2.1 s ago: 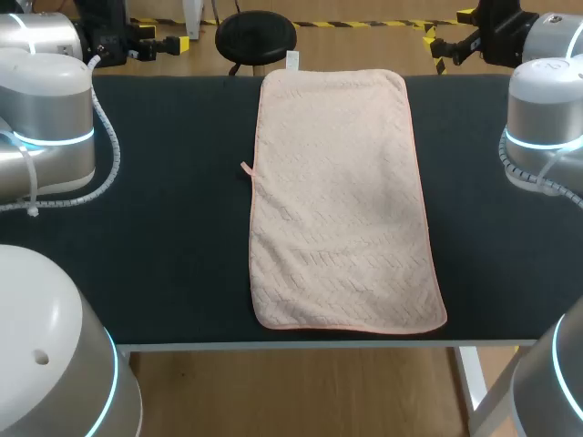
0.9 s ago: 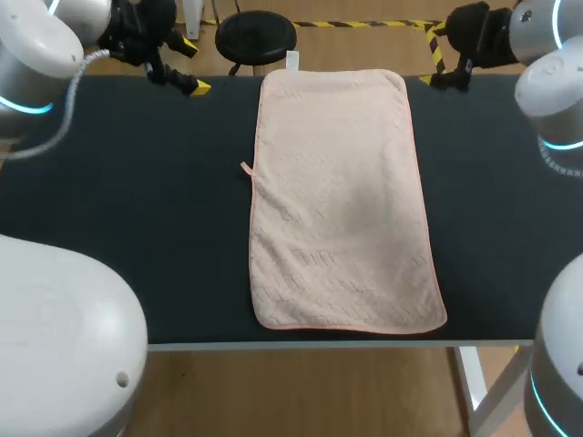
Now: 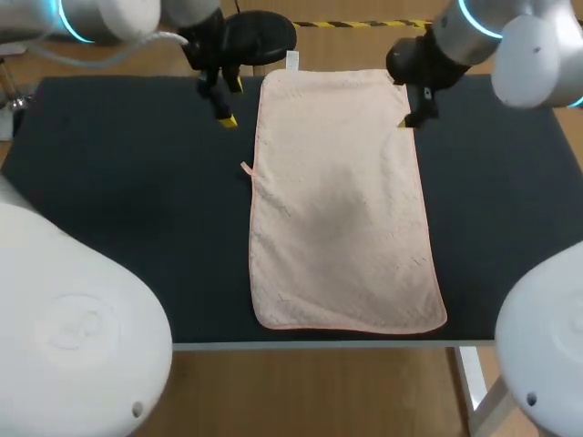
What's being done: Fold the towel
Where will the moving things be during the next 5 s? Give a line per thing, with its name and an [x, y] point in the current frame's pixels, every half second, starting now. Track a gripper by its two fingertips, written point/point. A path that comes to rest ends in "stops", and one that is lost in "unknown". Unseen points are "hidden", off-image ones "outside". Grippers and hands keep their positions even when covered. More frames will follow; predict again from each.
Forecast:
robot's left gripper: [240, 94]/[234, 124] [257, 113]/[254, 143] [273, 139]/[270, 167] [278, 151]/[275, 177] [280, 153]/[279, 180] [283, 154]/[282, 180] [284, 164]/[283, 171] [282, 171]/[281, 172] [275, 160]/[274, 181] [280, 162]/[280, 187] [283, 165]/[282, 179]
robot's right gripper: [400, 128]/[395, 90] [405, 152]/[405, 116] [406, 163]/[406, 128] [404, 175]/[402, 140] [404, 184]/[402, 151] [404, 188]/[400, 158] [403, 181]/[401, 164] [403, 170]/[403, 170] stops

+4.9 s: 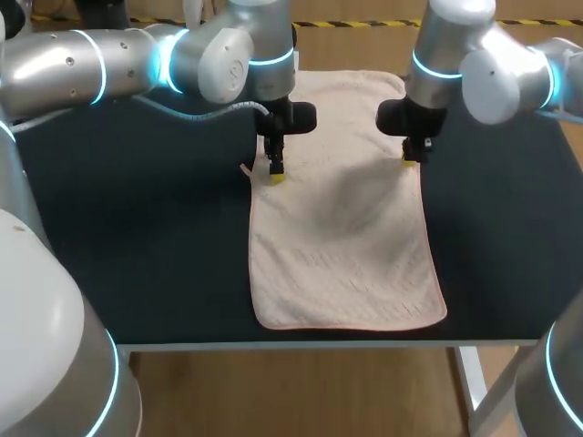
pink towel: [339, 200] [339, 200] [326, 167] [313, 134] [300, 95] [284, 53] [279, 80] [273, 107] [272, 134] [271, 148] [273, 156]
robot's left gripper: [282, 165]/[281, 182] [284, 173]/[284, 174] [278, 155]/[278, 156] [255, 98]/[255, 98] outside outside [215, 16]/[215, 17] [205, 57]/[206, 58] [197, 94]/[198, 95] [208, 101]/[208, 101] [216, 115]/[216, 116]
robot's right gripper: [405, 167]/[405, 166] [405, 167]/[405, 167] [400, 153]/[400, 152] [401, 90]/[401, 90] [395, 4]/[394, 3] outside [365, 25]/[365, 24] [361, 59]/[361, 59] [359, 86]/[359, 86] [352, 102]/[352, 101] [343, 111]/[343, 110]

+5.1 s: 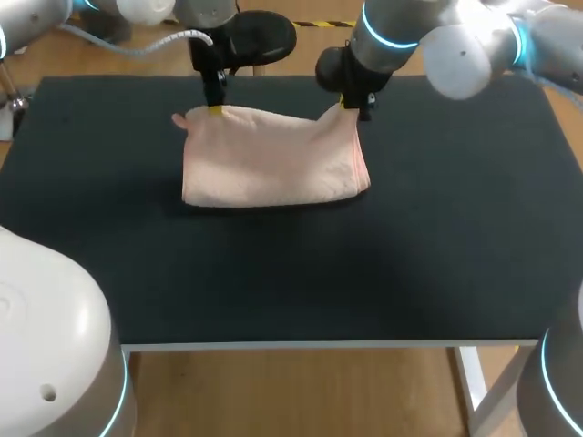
pink towel: [273, 157] [274, 162] [278, 173] [277, 175] [275, 173] [275, 175] [274, 178] stops
robot's left gripper: [218, 113]/[218, 114] [215, 115]/[215, 116] [220, 145]/[221, 146] [205, 151]/[206, 151] [207, 138]/[207, 138] [210, 141]/[210, 142] [212, 127]/[216, 141] [208, 95]/[206, 123] [181, 104]/[180, 132] [176, 109]/[174, 138] [175, 110]/[174, 139]
robot's right gripper: [344, 110]/[344, 110] [353, 114]/[353, 113] [367, 141]/[367, 140] [372, 149]/[372, 149] [355, 129]/[355, 129] [341, 135]/[341, 135] [341, 137]/[339, 116] [351, 134]/[348, 95] [355, 130]/[352, 90] [362, 133]/[348, 94] [371, 126]/[368, 87]

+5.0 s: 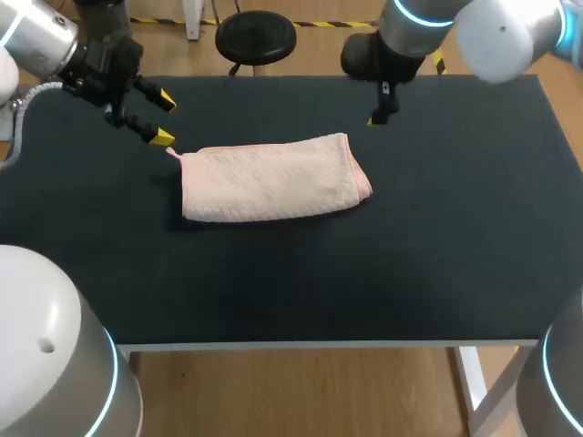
pink towel: [273, 180] [273, 180] [273, 180] [273, 180] [273, 180] [273, 180] [273, 180] [272, 179] [270, 177] [257, 173] [239, 172]
robot's right gripper: [371, 126]/[368, 87] [356, 124]/[370, 94] [358, 134]/[380, 121] [355, 148]/[376, 155] [355, 162]/[373, 181] [347, 162]/[363, 181] [336, 165]/[351, 185] [329, 168]/[343, 187] [334, 170]/[337, 175] [300, 148]/[301, 148] [240, 148]/[242, 148]

